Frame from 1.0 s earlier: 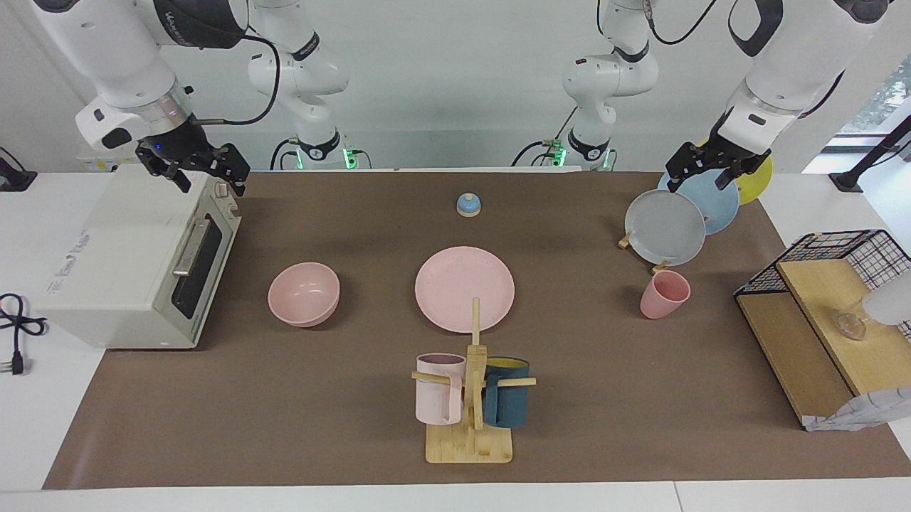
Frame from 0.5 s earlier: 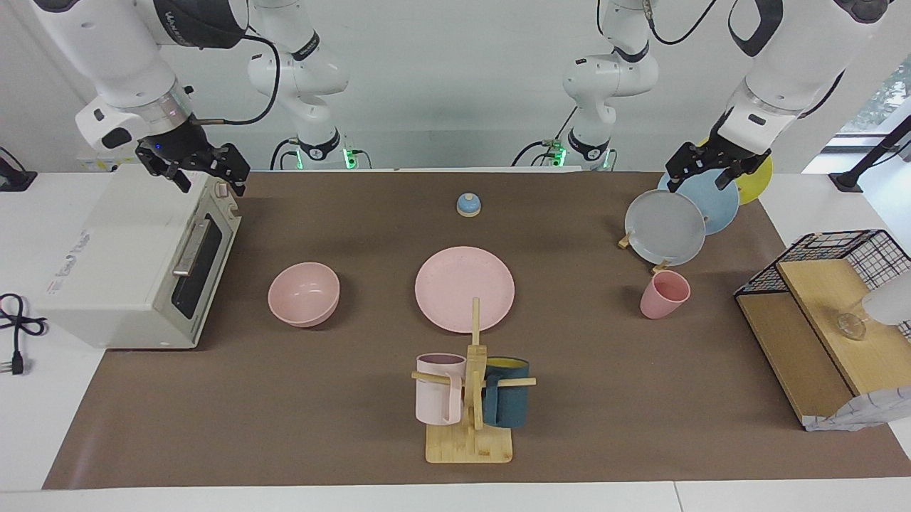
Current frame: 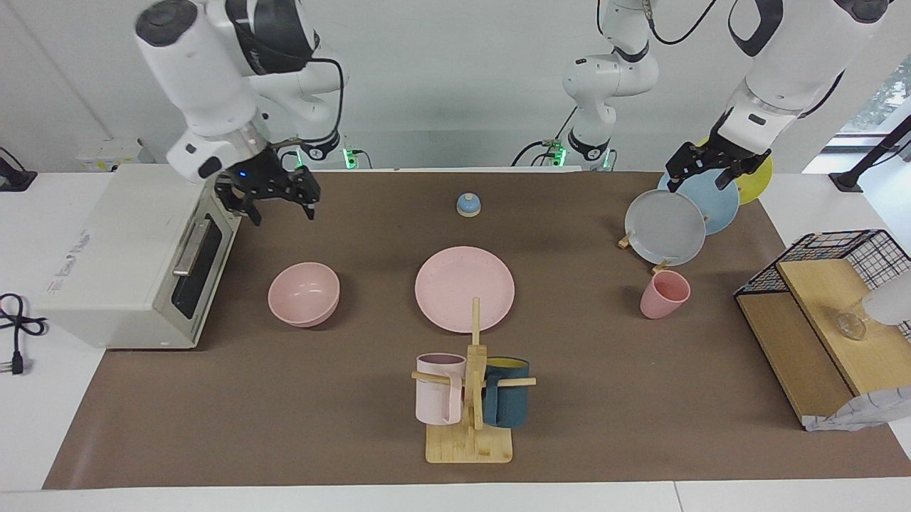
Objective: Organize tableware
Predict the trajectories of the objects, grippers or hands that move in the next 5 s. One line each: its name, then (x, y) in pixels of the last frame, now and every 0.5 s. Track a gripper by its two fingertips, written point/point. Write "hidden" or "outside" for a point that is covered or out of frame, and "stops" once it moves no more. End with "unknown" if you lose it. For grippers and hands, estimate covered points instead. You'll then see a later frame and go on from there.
pink bowl: (303, 294) (303, 294) (303, 294) (303, 294) (344, 282) (382, 270) (448, 269) (465, 272) stops
pink handleless cup: (665, 294) (665, 294) (665, 294) (665, 294) (665, 294) (665, 294) (665, 294) (665, 294) (665, 295) (667, 297) (644, 267)
robot's left gripper: (674, 189)/(718, 185) (674, 189)/(718, 185) (674, 189)/(718, 185) (674, 189)/(719, 185) (676, 189)/(720, 185) (677, 221)/(719, 217) (654, 294)/(692, 289) (644, 297)/(680, 291) (643, 301)/(667, 297) (654, 300)/(656, 299) (632, 261)/(634, 261)
robot's right gripper: (267, 225)/(315, 220) (323, 295)/(365, 292) (329, 293)/(361, 291) (325, 294)/(347, 292) (344, 287)/(345, 287) (443, 270)/(445, 270) (490, 271)/(492, 271) (493, 274)/(495, 274) (487, 276)/(495, 276) (446, 277)/(471, 279) (266, 229)/(318, 234)

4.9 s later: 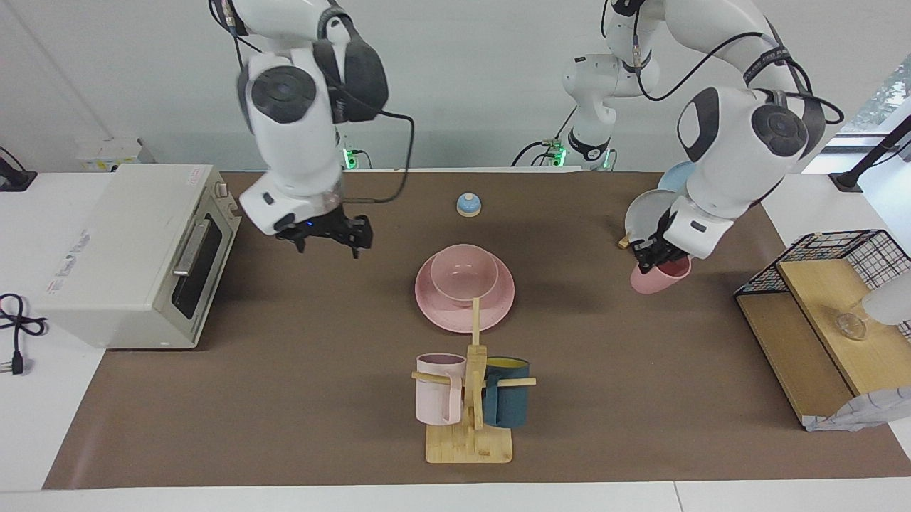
pink handleless cup: (660, 272) (584, 250) (507, 247) (476, 258) (470, 265) (472, 269) (469, 269) stops
robot's left gripper: (647, 274)/(649, 273) (535, 243)/(537, 243) (467, 253)/(469, 252) (456, 266)/(458, 265) (452, 269)/(454, 268) (455, 273)/(457, 272) (452, 274)/(455, 272) (440, 275)/(472, 263) (510, 244)/(550, 230) (653, 221)/(698, 212) (680, 217)/(725, 210)
robot's right gripper: (306, 249)/(354, 254) (210, 189)/(262, 194) (205, 192)/(255, 196) (201, 194)/(250, 198) (198, 198)/(246, 201) (187, 196)/(235, 199) (185, 190)/(233, 193) stops

